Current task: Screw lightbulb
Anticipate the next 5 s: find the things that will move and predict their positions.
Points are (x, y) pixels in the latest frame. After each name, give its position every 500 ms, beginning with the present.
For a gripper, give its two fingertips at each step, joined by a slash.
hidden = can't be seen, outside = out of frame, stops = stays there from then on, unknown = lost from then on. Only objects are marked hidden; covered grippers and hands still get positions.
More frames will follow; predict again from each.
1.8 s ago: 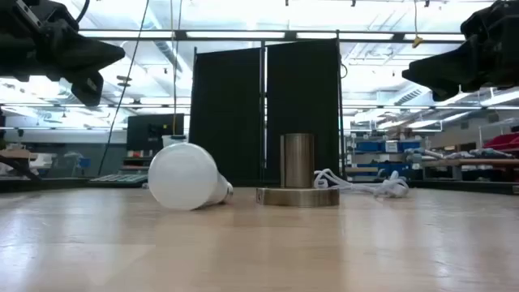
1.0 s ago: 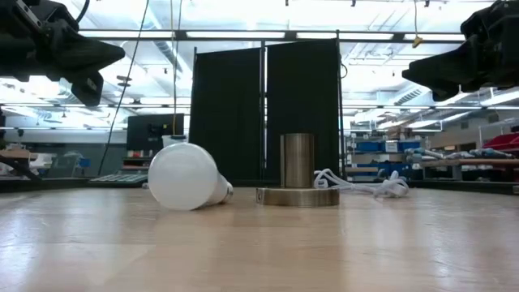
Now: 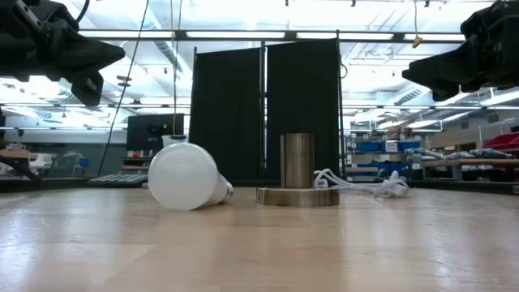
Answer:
robot's left gripper: (124, 58)/(123, 57) (124, 58)/(123, 57) (124, 59)/(123, 57) (124, 58)/(123, 57) (124, 58)/(123, 57) (124, 59)/(123, 57) (124, 49)/(123, 47) (124, 47)/(123, 45) (124, 34)/(123, 33) (126, 8)/(125, 7) outside
robot's right gripper: (408, 68)/(401, 75) (408, 68)/(401, 75) (408, 68)/(401, 75) (408, 68)/(401, 75) (408, 68)/(401, 75) (408, 68)/(401, 75) (415, 22)/(407, 36) outside outside outside outside

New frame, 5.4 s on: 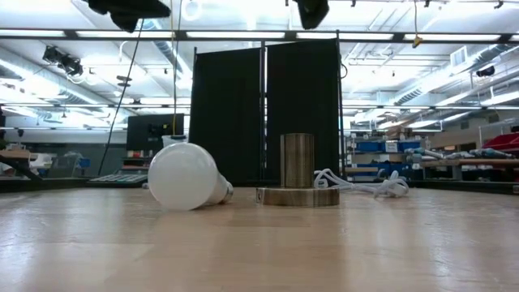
white light bulb: (187, 177) (187, 177) (187, 177) (187, 177) (196, 177) (232, 176) (249, 175) (257, 177) (255, 177) (280, 178) (296, 179)
robot's left gripper: (171, 19)/(171, 18) (157, 6)/(156, 5) (163, 15)/(162, 13) (153, 116)/(150, 114) (167, 170)/(164, 171) (201, 180)/(199, 180) (219, 176)/(217, 176) (220, 173)/(217, 173) (218, 173)/(215, 173) (242, 192)/(240, 194) (260, 199)/(258, 202)
robot's right gripper: outside (233, 1)/(228, 10) (211, 26)/(205, 35) (256, 84)/(250, 103) (273, 138)/(281, 153) (262, 148)/(273, 161) (257, 155)/(273, 168) (268, 132)/(289, 150) (283, 92)/(307, 117) (316, 173)/(332, 175) (305, 180)/(323, 177)

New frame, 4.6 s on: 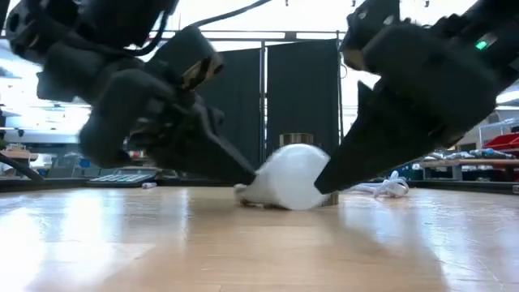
white light bulb: (289, 178) (298, 180) (305, 181) (308, 176) (309, 149) (311, 106) (319, 83) (314, 68) (316, 72) (322, 69) (327, 67)
brushed metal lamp base with socket: (298, 175) (298, 175) (300, 175) (303, 174) (304, 174) (304, 174) (304, 174) (304, 174) (304, 174) (304, 174) (310, 174)
robot's left gripper: (258, 185)/(257, 187) (259, 200)/(258, 203) (262, 197)/(261, 199) (260, 199)/(259, 202) (258, 189)/(257, 192) (250, 122)/(248, 122) (265, 91)/(265, 92) (277, 93)/(277, 93) (279, 90)/(279, 90) (270, 114)/(270, 113) (283, 165)/(287, 168)
robot's right gripper: (317, 187)/(334, 185) (296, 175)/(316, 174) (262, 191)/(288, 186) (275, 196)/(298, 188) (274, 176)/(293, 172) (289, 108)/(302, 116) (305, 84)/(311, 103) (293, 68)/(299, 89) (298, 75)/(303, 94) (311, 72)/(311, 97) (315, 63)/(314, 87)

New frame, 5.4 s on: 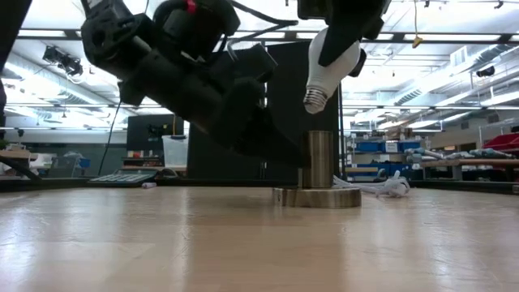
white light bulb: (332, 66) (341, 68) (348, 69) (354, 69) (356, 70) (358, 71) (358, 71) (359, 67) (355, 80) (349, 89) (346, 96)
brushed metal lamp base with socket: (316, 174) (337, 174) (348, 174) (358, 174) (358, 174) (358, 174) (358, 174) (353, 174) (339, 174) stops
robot's left gripper: (303, 168)/(309, 170) (321, 157)/(329, 157) (327, 150)/(334, 147) (333, 156)/(343, 152) (324, 170)/(335, 172) (327, 157)/(344, 153) (343, 167)/(373, 167) (341, 166)/(365, 168) (342, 167)/(361, 170) stops
robot's right gripper: (322, 64)/(319, 89) (332, 66)/(328, 91) (340, 67)/(336, 93) (347, 67)/(341, 93) (352, 70)/(346, 94) (352, 70)/(346, 94) (352, 70)/(346, 95) (353, 66)/(346, 92) (353, 90)/(348, 114) (340, 92)/(338, 115) (330, 112)/(328, 133)

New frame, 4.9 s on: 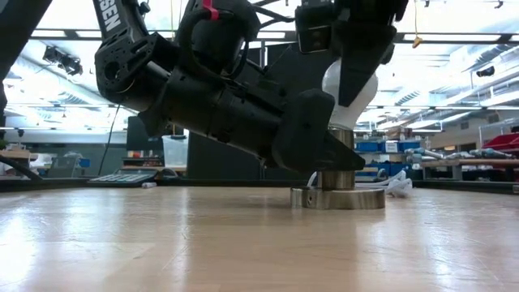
white light bulb: (348, 97) (340, 94) (338, 93) (337, 92) (336, 93) (333, 94) (333, 94) (333, 94) (327, 98) (309, 101) (299, 111)
brushed metal lamp base with socket: (337, 174) (337, 174) (334, 174) (331, 174) (329, 174) (326, 174) (328, 174) stops
robot's left gripper: (344, 166)/(361, 168) (343, 166)/(360, 169) (344, 166)/(361, 170) (335, 155)/(355, 162) (304, 163)/(319, 170) (309, 156)/(324, 159) (319, 171)/(332, 175) (325, 173)/(337, 176) stops
robot's right gripper: (339, 107)/(337, 128) (320, 107)/(317, 129) (320, 111)/(315, 127) (319, 112)/(314, 127) (320, 113)/(315, 127) (316, 111)/(312, 126) (314, 110)/(310, 126) (313, 110)/(310, 126) (307, 117)/(311, 130) (315, 122)/(317, 135) (319, 122)/(320, 133)

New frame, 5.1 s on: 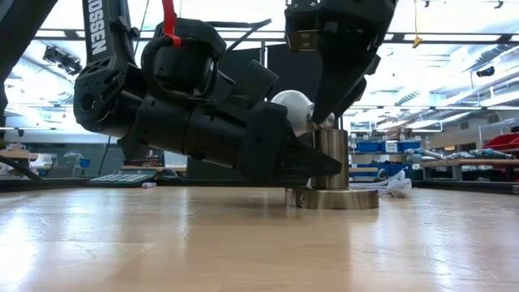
white light bulb: (298, 114) (290, 110) (292, 117) (295, 116) (311, 95) (334, 70) (342, 80) (341, 89) (344, 94) (350, 95) (355, 96)
brushed metal lamp base with socket: (331, 174) (333, 174) (358, 174) (358, 174) (358, 174) (358, 174) (358, 174) (356, 174) (357, 174) (355, 174) (351, 174)
robot's left gripper: (325, 174)/(338, 176) (325, 174)/(337, 177) (320, 183)/(331, 188) (302, 162)/(313, 167) (308, 132)/(319, 132) (345, 109)/(359, 109) (346, 115)/(359, 117) (344, 124)/(356, 127) (350, 136)/(361, 138) (361, 135)/(372, 138) (359, 134)/(368, 135)
robot's right gripper: (313, 121)/(316, 131) (312, 132)/(314, 138) (332, 139)/(332, 141) (332, 139)/(332, 142) (336, 119)/(336, 124) (360, 119)/(359, 121) (361, 122)/(361, 124) (369, 123)/(367, 129) (385, 124)/(380, 131) (409, 118)/(400, 127) (403, 94)/(397, 107)

